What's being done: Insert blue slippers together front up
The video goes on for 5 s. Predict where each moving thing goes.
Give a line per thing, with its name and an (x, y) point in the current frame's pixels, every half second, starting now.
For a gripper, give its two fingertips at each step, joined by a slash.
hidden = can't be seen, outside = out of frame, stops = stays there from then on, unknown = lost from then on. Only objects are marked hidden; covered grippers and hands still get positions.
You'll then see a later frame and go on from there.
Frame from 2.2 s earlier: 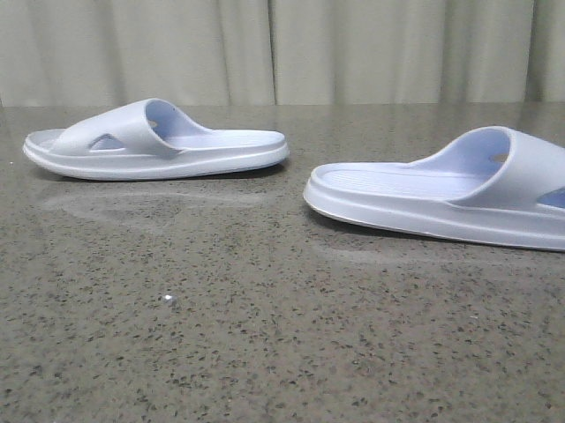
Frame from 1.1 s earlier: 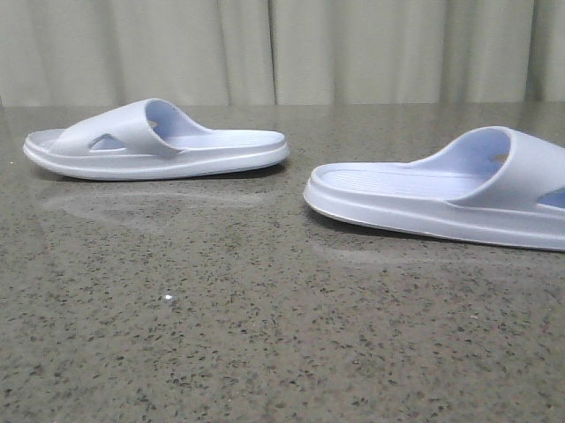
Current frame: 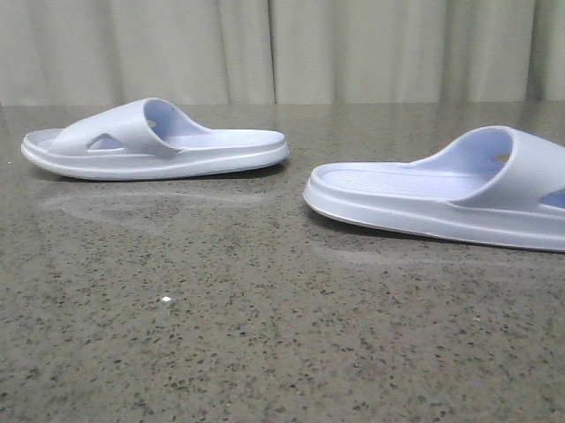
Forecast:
pale blue slipper: (155, 146) (155, 146) (155, 146) (155, 146) (155, 146) (155, 146) (155, 146) (155, 146) (161, 145) (122, 94) (110, 56)
pale blue slipper: (473, 194) (473, 194) (473, 194) (472, 194) (464, 194) (457, 194) (456, 194) (456, 194) (456, 194) (442, 137) (401, 42)
left gripper: outside outside outside outside outside outside outside (70, 121)/(20, 160) (63, 133)/(39, 148) outside outside

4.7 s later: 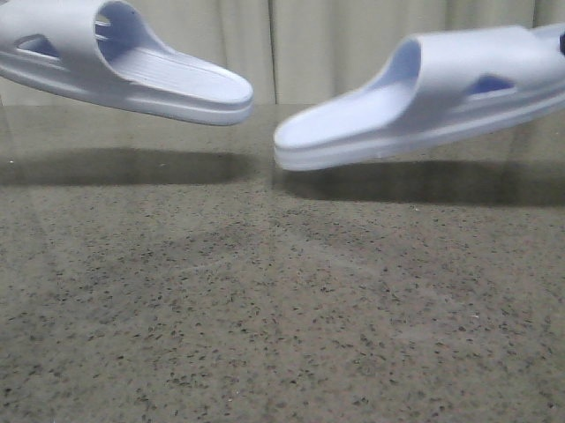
pale blue slipper: (106, 65) (113, 49) (141, 19) (139, 24) (118, 53) (114, 63) (133, 44) (154, 23) (163, 73) (173, 124) (174, 148)
pale blue slipper: (433, 99) (380, 4) (345, 1) (307, 20) (267, 54) (241, 66) (235, 45) (240, 20) (261, 67) (283, 113) (276, 118)
right gripper: (561, 43)/(563, 63) outside outside outside outside (342, 82)/(367, 96) (333, 65)/(357, 85) (335, 36)/(350, 75) (379, 25)/(393, 62) (422, 14)/(435, 48) (435, 13)/(444, 38)

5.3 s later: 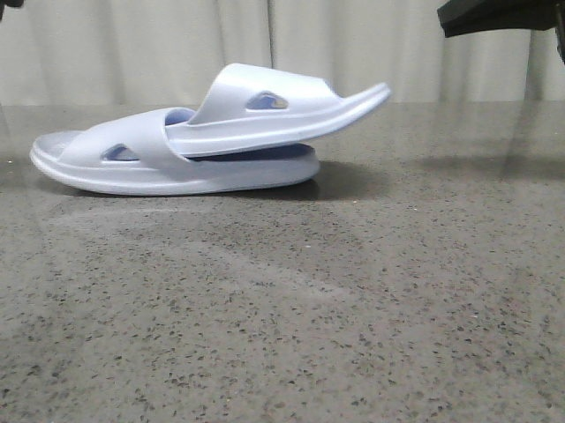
right gripper: (439, 15)/(445, 33) outside (509, 0)/(511, 4) outside outside outside outside outside outside outside outside

